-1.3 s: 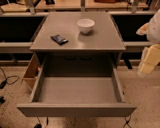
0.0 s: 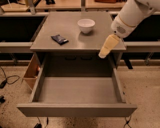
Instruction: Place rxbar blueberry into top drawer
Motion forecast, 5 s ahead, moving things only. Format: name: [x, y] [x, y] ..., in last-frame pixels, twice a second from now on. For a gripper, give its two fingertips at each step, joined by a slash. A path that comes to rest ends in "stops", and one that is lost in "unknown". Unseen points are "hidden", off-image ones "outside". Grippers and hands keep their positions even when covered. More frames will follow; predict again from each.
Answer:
robot gripper: [101, 56]/[114, 29] [94, 51]/[108, 26] [87, 45]/[102, 24] [77, 37]/[93, 21] [67, 32]/[84, 19] [59, 32]/[75, 21] [54, 35]/[72, 25] [51, 40]/[71, 30] [51, 41]/[69, 33] [53, 41]/[65, 35] [55, 41]/[62, 37]

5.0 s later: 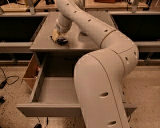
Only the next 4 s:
dark blue snack bar: [59, 40] [65, 39] [70, 38] [75, 42] [78, 57] [79, 73] [78, 88] [78, 88] [76, 90]
robot gripper: [55, 41]/[62, 37] [60, 40]/[67, 36] [66, 39]/[72, 35] [70, 43]/[76, 40] [73, 59]/[79, 55] [74, 74]/[80, 70] [72, 88]/[78, 85] [72, 88]/[78, 84] [71, 88]/[80, 84]

